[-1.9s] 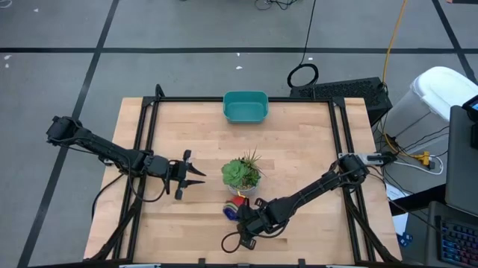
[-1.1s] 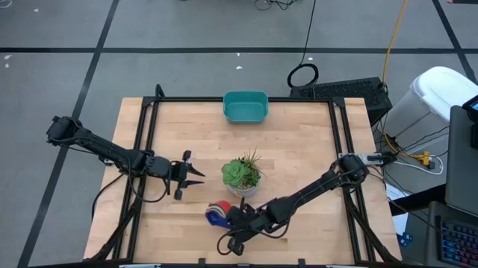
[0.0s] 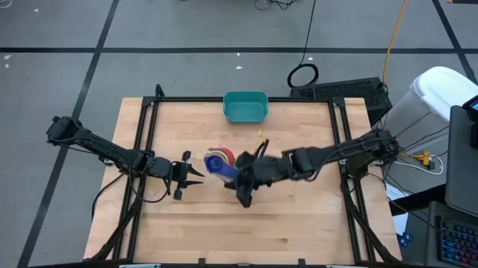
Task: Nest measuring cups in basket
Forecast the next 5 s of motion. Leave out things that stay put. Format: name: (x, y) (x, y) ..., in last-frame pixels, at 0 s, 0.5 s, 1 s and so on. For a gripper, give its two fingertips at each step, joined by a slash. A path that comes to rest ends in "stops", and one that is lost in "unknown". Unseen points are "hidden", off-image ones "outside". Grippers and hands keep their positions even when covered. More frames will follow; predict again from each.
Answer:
stacked colorful measuring cups: (222, 164) (226, 127) (236, 111) (244, 97) (243, 95) (242, 97) (240, 100) (239, 101) (238, 103) stops
robot's right gripper: (226, 183)/(226, 183) (231, 148)/(231, 148) (241, 127)/(241, 126) (246, 112)/(246, 112) (245, 107)/(245, 107) (243, 110)/(243, 110) (243, 109)/(243, 109) (240, 111)/(240, 111) (235, 112)/(235, 112) (236, 114)/(236, 114) (239, 116)/(239, 116)

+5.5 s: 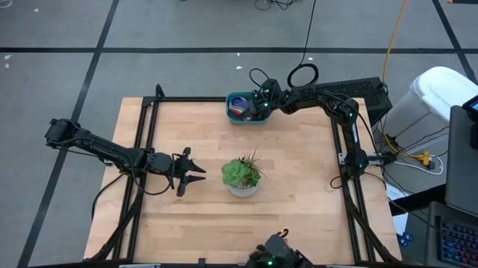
robot's right gripper: (238, 115)/(240, 116) (239, 117)/(241, 118) (240, 118)/(244, 120) (241, 119)/(245, 120) (243, 113)/(247, 113) (245, 115)/(250, 114) (246, 116)/(250, 114) (247, 115)/(252, 111) (245, 115)/(250, 110) (247, 114)/(251, 107) (248, 114)/(251, 104)

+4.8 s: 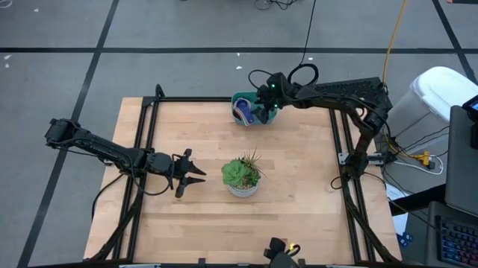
robot's left gripper: (206, 175)/(205, 181) (206, 174)/(206, 180) (209, 169)/(208, 175) (209, 166)/(209, 172) (210, 149)/(211, 154) (210, 142)/(211, 147) stops
robot's right gripper: (250, 111)/(254, 103) (239, 126)/(239, 114) (245, 104)/(248, 96) (239, 110)/(239, 108) (240, 124)/(240, 124) (239, 128)/(239, 128) (241, 127)/(241, 127) (245, 122)/(245, 122) (250, 117)/(250, 117) (247, 115)/(247, 115) (245, 116)/(245, 116)

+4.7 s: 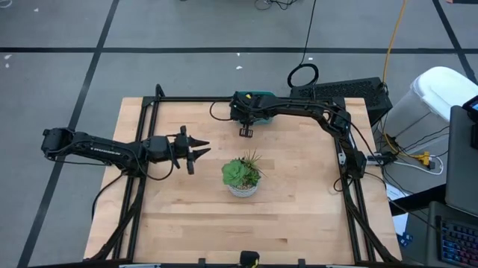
robot's left gripper: (210, 143)/(211, 149) (210, 144)/(211, 150) (210, 144)/(211, 150) (205, 144)/(206, 150) (186, 140)/(186, 146) (187, 144)/(187, 150) (187, 145)/(187, 151) (186, 142)/(185, 147) (186, 140)/(186, 144) (187, 147)/(187, 147) (188, 151)/(188, 151)
robot's right gripper: (243, 117)/(243, 117) (247, 113)/(247, 113) (260, 101)/(260, 101) (292, 108)/(292, 108) (305, 126)/(305, 126) (301, 138)/(301, 138) (301, 141)/(301, 141) (300, 143)/(300, 143) (302, 141)/(302, 141) (299, 143)/(299, 143) (295, 147)/(295, 147)

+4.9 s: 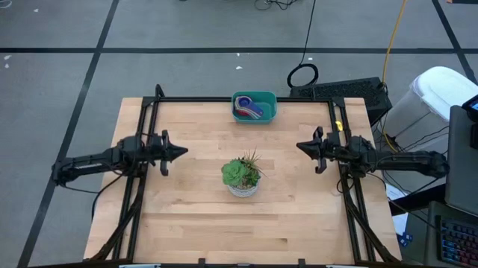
robot's right gripper: (296, 146)/(296, 146) (299, 147)/(299, 147) (302, 149)/(302, 149) (302, 150)/(302, 150) (299, 156)/(299, 156) (300, 160)/(300, 160) stops

